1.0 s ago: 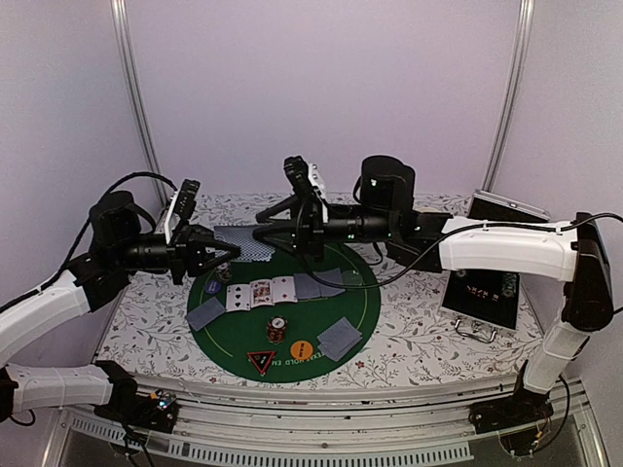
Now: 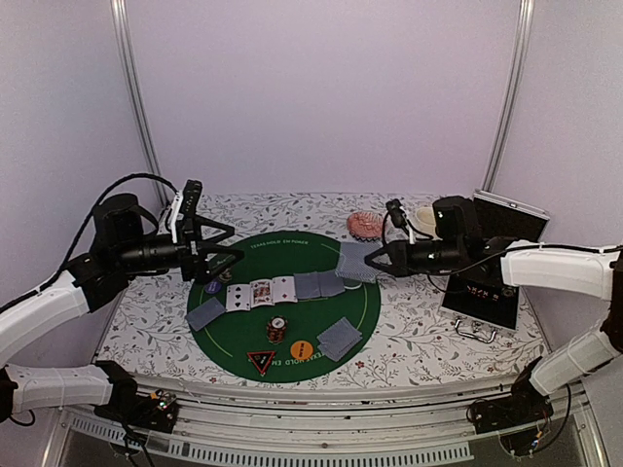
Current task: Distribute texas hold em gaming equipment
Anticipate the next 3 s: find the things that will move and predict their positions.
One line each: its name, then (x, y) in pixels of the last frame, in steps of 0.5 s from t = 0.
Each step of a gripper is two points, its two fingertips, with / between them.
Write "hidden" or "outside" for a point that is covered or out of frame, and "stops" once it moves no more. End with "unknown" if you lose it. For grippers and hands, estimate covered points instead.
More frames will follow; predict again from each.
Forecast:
deck of blue-backed cards: (357, 262) (374, 286) (385, 302) stops
robot's left gripper: (234, 231)/(243, 254) (233, 232)/(244, 254) (234, 233)/(245, 255) (233, 232)/(245, 253) (199, 215)/(227, 227) (109, 225)/(143, 213) (113, 251)/(146, 243)
robot's right gripper: (366, 261)/(368, 261) (396, 295)/(397, 296) (391, 303)/(397, 306) (387, 294)/(412, 302) (417, 213)/(445, 210) (478, 246)/(512, 245) (474, 249)/(506, 246)

